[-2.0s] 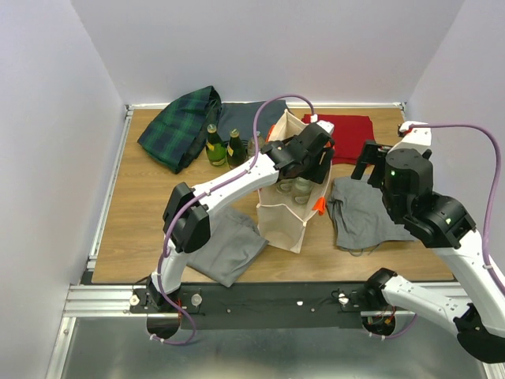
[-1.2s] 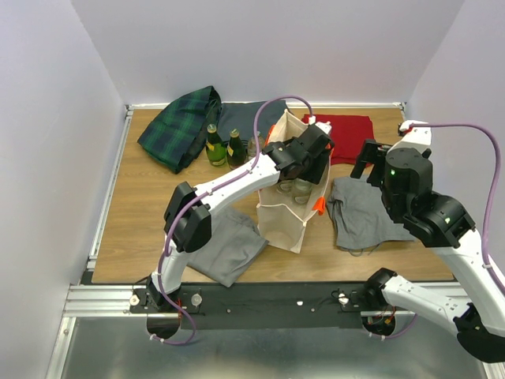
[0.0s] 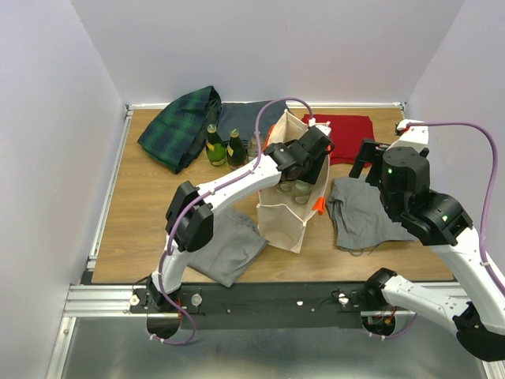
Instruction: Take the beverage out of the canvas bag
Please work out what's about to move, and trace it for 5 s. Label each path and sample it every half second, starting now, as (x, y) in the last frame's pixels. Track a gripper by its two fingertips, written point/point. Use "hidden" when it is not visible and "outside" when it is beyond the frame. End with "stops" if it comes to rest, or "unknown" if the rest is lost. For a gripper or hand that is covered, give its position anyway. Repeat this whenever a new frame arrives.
clear glass bottle: (302, 188) (302, 188) (301, 188) (301, 188) (301, 189) (298, 191) (295, 190) (296, 186) (294, 184) (293, 183) (293, 179)
robot's left gripper: (299, 172)/(312, 177) (300, 173)/(311, 177) (302, 173)/(310, 176) (302, 173)/(309, 176) (302, 173)/(309, 177) (300, 178)/(307, 182) (297, 179)/(303, 184) (297, 173)/(304, 178) (297, 169)/(304, 174) (295, 166)/(303, 171) (295, 163)/(302, 169)

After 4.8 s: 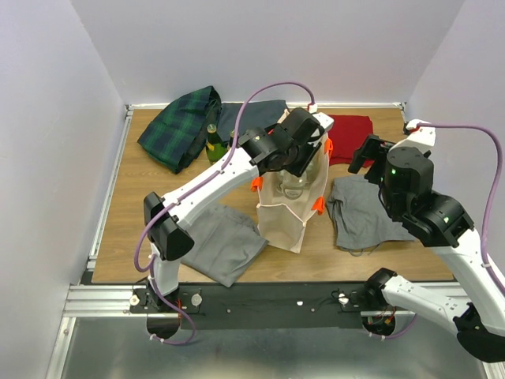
clear glass bottle: (294, 181) (292, 176) (289, 172) (281, 165) (263, 153) (244, 148) (236, 161) (244, 162) (250, 163) stops
robot's left gripper: (297, 163)/(304, 168) (295, 159)/(302, 164) (294, 149)/(302, 155) (282, 142)/(290, 148) (259, 128)/(269, 133) (240, 121)/(250, 125) (233, 141)/(242, 144) (240, 143)/(248, 145) (247, 148)/(255, 150) (250, 151)/(258, 153) (253, 151)/(261, 153)
robot's right gripper: (357, 150)/(390, 159) (353, 150)/(386, 158) (354, 150)/(387, 158) (347, 149)/(380, 155) (340, 146)/(373, 151) (339, 145)/(372, 150) (334, 144)/(367, 148) stops

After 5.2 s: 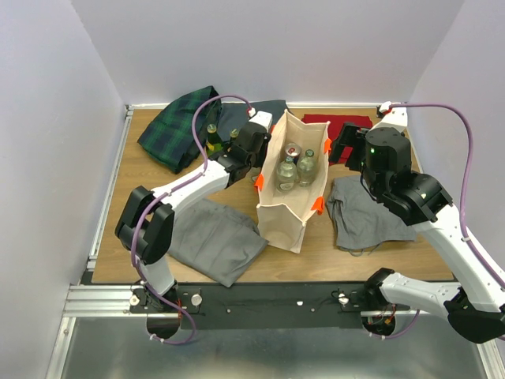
robot's left gripper: (254, 152)/(262, 154) (255, 152)/(262, 154) (253, 149)/(265, 151) (249, 146)/(265, 149) (237, 134)/(264, 141) (248, 125)/(276, 135) (275, 139)/(298, 154) (290, 149)/(312, 165) (293, 152)/(314, 166) (285, 150)/(304, 162) (283, 151)/(302, 163)
robot's right gripper: (334, 142)/(366, 147) (334, 142)/(367, 147) (334, 142)/(367, 147) (335, 142)/(368, 147) (330, 151)/(361, 156) (331, 160)/(363, 163) (342, 159)/(374, 164) stops

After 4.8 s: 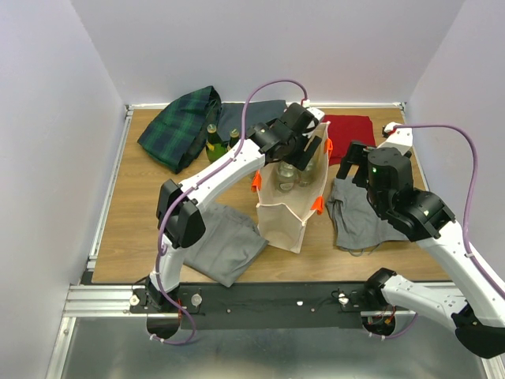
robot's left gripper: (284, 150)/(304, 163) (283, 154)/(301, 166) (284, 158)/(299, 167) (284, 159)/(299, 168) (284, 160)/(296, 167) (287, 161)/(293, 165) stops

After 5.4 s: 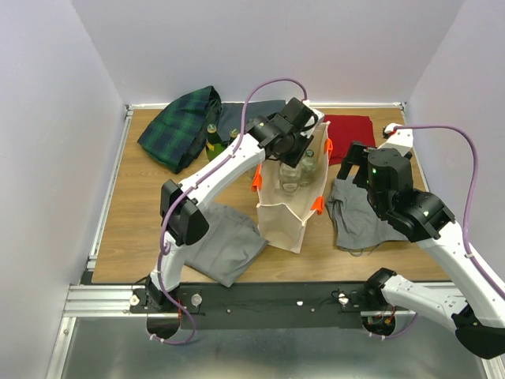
clear glass bottle: (290, 174) (290, 169) (290, 165) (289, 160) (283, 152) (275, 144) (266, 141) (254, 141) (241, 144) (231, 152) (231, 159)
robot's left gripper: (290, 159)/(297, 163) (289, 154)/(296, 158) (288, 147)/(295, 152) (285, 141)/(293, 146) (281, 131)/(289, 136) (271, 121)/(280, 125) (261, 117)/(271, 122) (252, 116)/(261, 120) (234, 118)/(244, 121) (226, 128)/(236, 130) (226, 140)/(235, 142)

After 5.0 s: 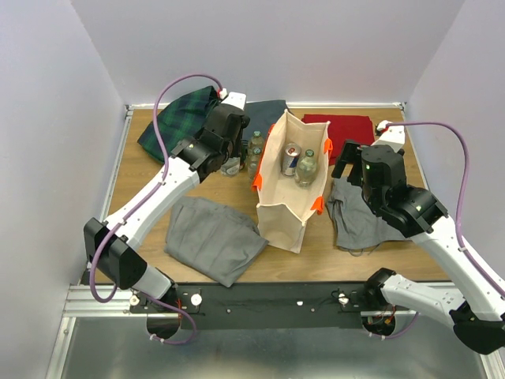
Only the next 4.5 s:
clear glass bottle: (231, 159) (235, 158) (237, 164) (238, 169) stops
robot's left gripper: (226, 140)/(235, 142) (229, 139)/(238, 141) (230, 147)/(239, 148) (231, 149)/(239, 150) (231, 157)/(239, 157) (233, 154)/(241, 155) (233, 153)/(241, 154) (233, 154)/(241, 154) (230, 148)/(244, 149) (223, 138)/(248, 140)

